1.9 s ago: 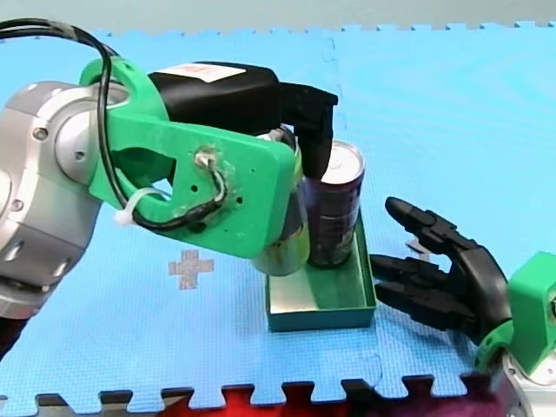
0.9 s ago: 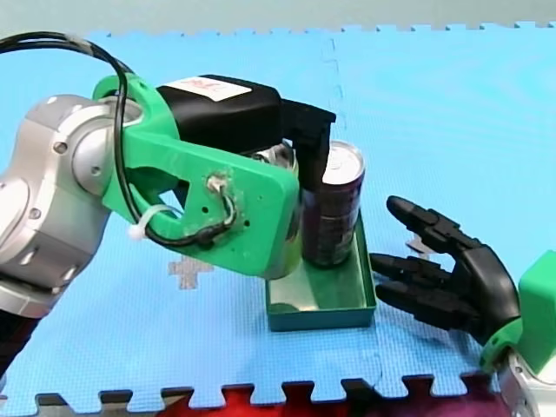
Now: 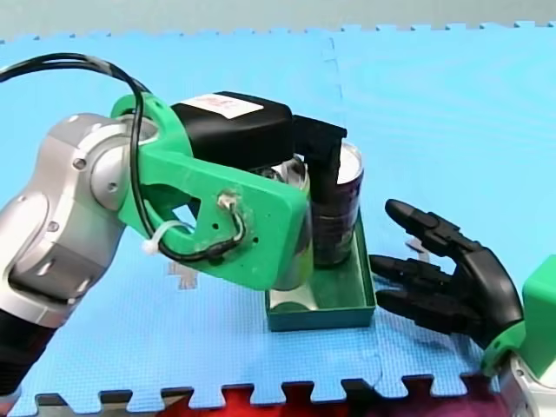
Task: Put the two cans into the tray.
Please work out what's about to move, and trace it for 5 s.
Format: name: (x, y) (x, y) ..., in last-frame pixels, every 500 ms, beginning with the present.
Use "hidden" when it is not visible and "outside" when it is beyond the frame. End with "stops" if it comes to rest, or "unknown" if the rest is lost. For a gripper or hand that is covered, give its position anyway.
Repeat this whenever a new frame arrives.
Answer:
green can: (281, 223) (300, 226) (308, 224) (300, 234) (290, 243) (289, 251) (295, 239) (301, 236) (300, 239) (297, 249) (295, 252)
robot's left hand: (278, 222) (296, 222) (305, 222) (296, 231) (287, 245) (286, 256) (291, 237) (298, 234) (296, 235) (294, 259) (293, 264)

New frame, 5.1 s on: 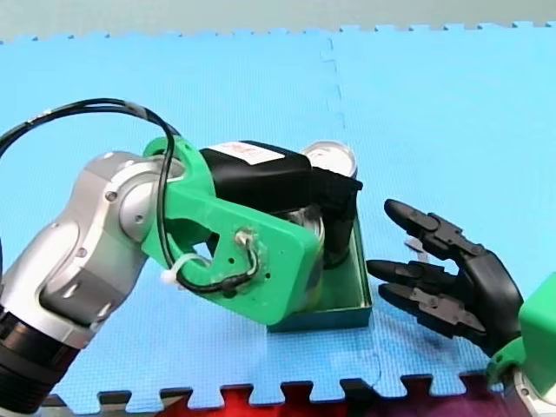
green can: (295, 253) (297, 256) (292, 260) (290, 260) (294, 264) (296, 264) (301, 252) stops
robot's left hand: (293, 265) (299, 268) (291, 269) (286, 267) (286, 277) (304, 262) (328, 226) (326, 219) (319, 217) (307, 211) (286, 196)
robot's right hand: (370, 282) (372, 282) (371, 281) (370, 280) (378, 269) (374, 272) (371, 274) (371, 277) (392, 260) (425, 250) (439, 246)

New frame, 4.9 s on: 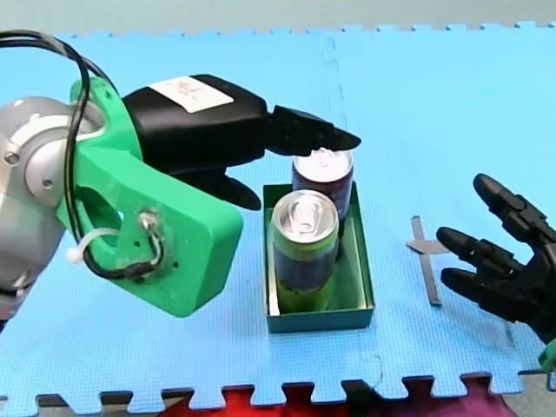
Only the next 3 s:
robot's left hand: (289, 197) (224, 177) (196, 178) (172, 184) (179, 224) (200, 257) (208, 254)
robot's right hand: (438, 246) (445, 246) (439, 238) (432, 223) (423, 214) (414, 212) (411, 214)

